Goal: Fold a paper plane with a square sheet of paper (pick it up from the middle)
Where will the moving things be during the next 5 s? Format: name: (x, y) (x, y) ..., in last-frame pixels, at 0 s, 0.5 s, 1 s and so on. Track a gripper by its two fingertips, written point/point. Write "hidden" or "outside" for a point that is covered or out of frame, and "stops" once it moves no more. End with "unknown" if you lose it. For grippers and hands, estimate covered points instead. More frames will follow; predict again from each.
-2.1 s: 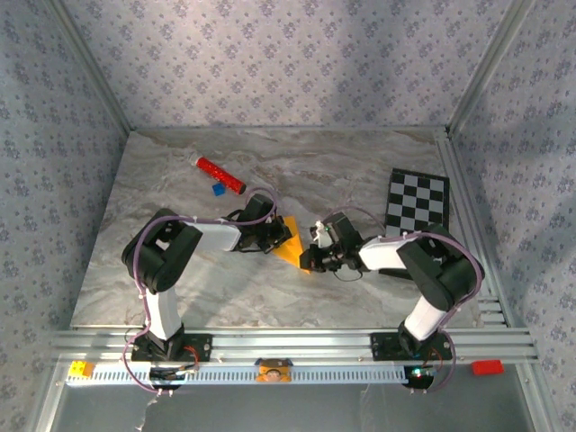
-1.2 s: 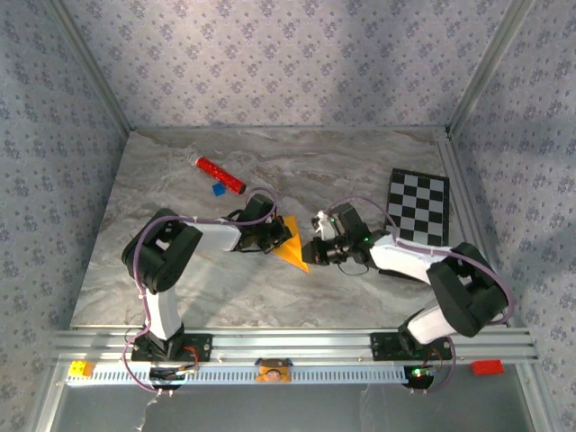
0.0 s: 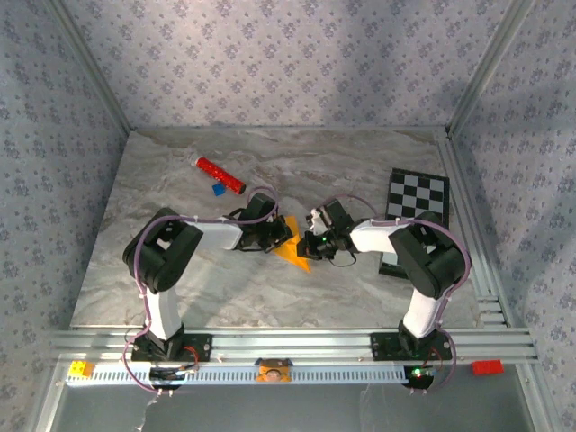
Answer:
robot's left gripper: (290, 237)/(290, 237) (294, 238)/(295, 238) (294, 244)/(294, 244) (292, 239)/(292, 238) (285, 230)/(285, 230) (279, 224)/(279, 224) (269, 215)/(270, 215) (277, 206)/(279, 206) (285, 233)/(285, 233) stops

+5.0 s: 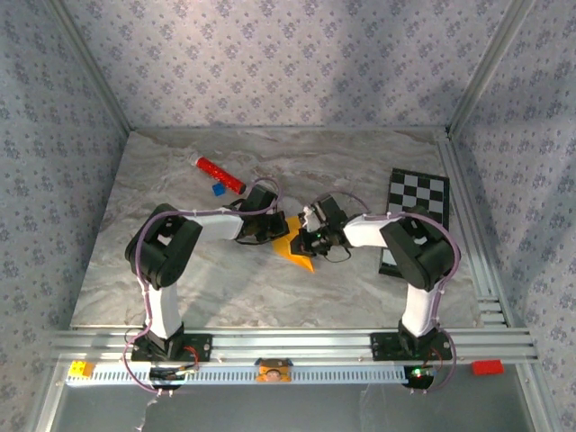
orange folded paper: (288, 239) (288, 239) (289, 240) (290, 241) (291, 241) (291, 241) (290, 241) (290, 240) (290, 239) (293, 236) (303, 222)
robot's left gripper: (286, 232)/(286, 232) (286, 232)/(286, 232) (286, 232)/(286, 232) (286, 232)/(286, 232) (286, 232)/(286, 232) (286, 232)/(286, 232) (286, 232)/(286, 232) (286, 232)/(286, 232) (286, 233)/(289, 231) (277, 223)/(286, 219) (256, 225)/(267, 220)
robot's right gripper: (290, 253)/(290, 253) (301, 266)/(302, 266) (312, 275)/(313, 275) (313, 265)/(318, 268) (312, 269)/(318, 272) (310, 266)/(314, 269) (306, 262)/(311, 265) (305, 258)/(308, 260) (306, 258)/(306, 258) (309, 256)/(310, 256) (319, 240)/(319, 240)

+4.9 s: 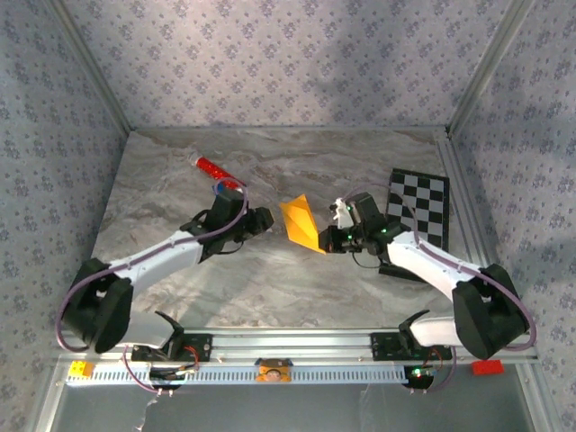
orange folded paper: (301, 223) (311, 219) (317, 217) (315, 222) (315, 229) (306, 234) (300, 236) (298, 238) (297, 239) stops
robot's left gripper: (260, 223)/(271, 218) (242, 225)/(254, 218) (230, 229)/(242, 220) (225, 229)/(237, 220) (222, 231)/(235, 221) (221, 232)/(234, 222) (221, 233)/(234, 222) (228, 236)/(240, 226) (236, 237)/(249, 228) (250, 238)/(259, 232) (258, 236)/(264, 231)
robot's right gripper: (318, 243)/(318, 243) (331, 236)/(331, 236) (335, 233)/(336, 233) (332, 237)/(332, 237) (321, 250)/(321, 250) (309, 261)/(311, 259) (295, 255)/(303, 250) (308, 245)/(309, 245) (298, 250)/(299, 251) (297, 255)/(298, 256) (294, 257)/(296, 258)

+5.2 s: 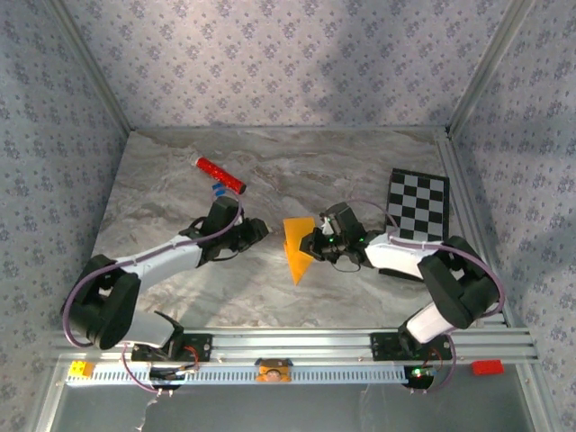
robot's left gripper: (260, 235)/(267, 231) (274, 234)/(279, 230) (288, 234)/(290, 232) (287, 240)/(288, 239) (285, 244)/(287, 243) stops
robot's right gripper: (299, 249)/(301, 250) (300, 258)/(301, 258) (295, 257)/(296, 257) (296, 249)/(301, 252) (308, 241)/(315, 247) (305, 245)/(311, 250) (303, 238)/(308, 242) (303, 239)/(307, 243) (303, 242)/(308, 244) stops

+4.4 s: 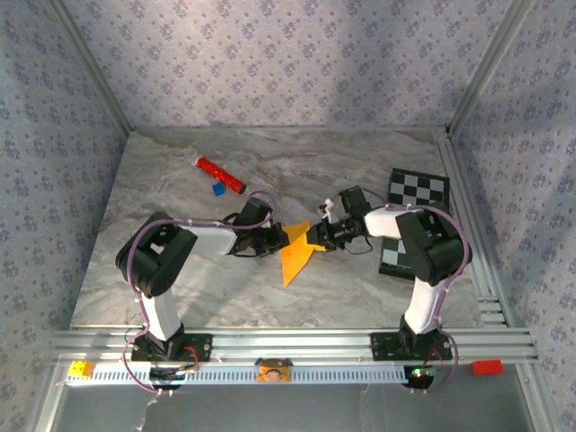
robot's left gripper: (288, 245)/(289, 244) (288, 245)/(289, 244) (288, 245)/(289, 244) (285, 242)/(292, 239) (286, 245)/(297, 245) (291, 253)/(303, 259) (287, 256)/(298, 263) (286, 254)/(294, 259) stops
robot's right gripper: (304, 243)/(307, 246) (305, 244)/(309, 246) (305, 243)/(308, 245) (306, 243)/(306, 243) (308, 236)/(308, 236) stops

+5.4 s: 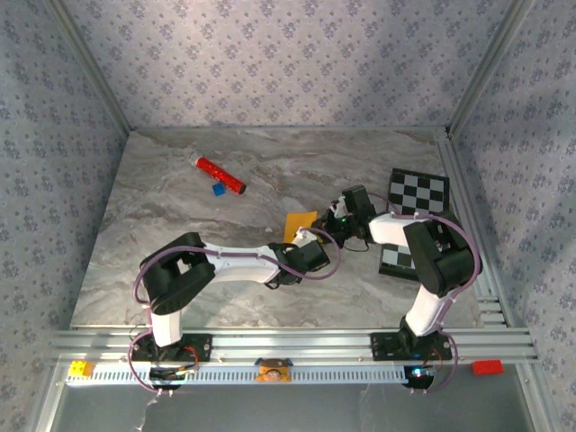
robot's left gripper: (289, 257)/(290, 258) (289, 259)/(289, 259) (293, 260)/(293, 260) (298, 261)/(298, 261) (303, 260)/(303, 260) (305, 259)/(305, 259) (305, 258)/(305, 258) (304, 260)/(304, 260) (302, 264)/(302, 264) stops
robot's right gripper: (308, 233)/(308, 234) (312, 229)/(318, 234) (322, 223)/(329, 229) (318, 227)/(324, 232) (315, 230)/(318, 232) (312, 234)/(315, 236) (306, 239)/(309, 241) (303, 239)/(306, 240) (300, 241)/(303, 242) stops

